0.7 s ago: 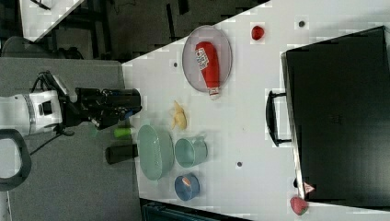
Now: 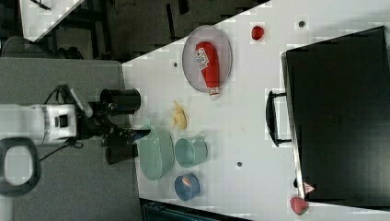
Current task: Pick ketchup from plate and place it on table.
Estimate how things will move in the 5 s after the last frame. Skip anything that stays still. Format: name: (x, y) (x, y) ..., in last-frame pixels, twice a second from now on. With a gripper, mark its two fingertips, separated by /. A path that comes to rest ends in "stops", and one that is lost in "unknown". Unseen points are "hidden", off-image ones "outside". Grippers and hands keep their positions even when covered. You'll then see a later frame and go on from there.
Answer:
red ketchup bottle: (208, 67) (208, 67) (208, 67) (208, 67) (208, 66) (208, 65) (203, 68) (186, 77) (156, 88) (186, 110) (214, 123)
black robot gripper: (150, 131)/(128, 109) (174, 112)/(153, 99) (197, 94)/(177, 89) (212, 81)/(193, 79) (216, 75)/(199, 74) (219, 69)/(204, 69) (216, 72)/(201, 71) (199, 82)/(183, 80) (171, 97)/(153, 94) (199, 119)/(183, 113) (218, 130)/(202, 121)

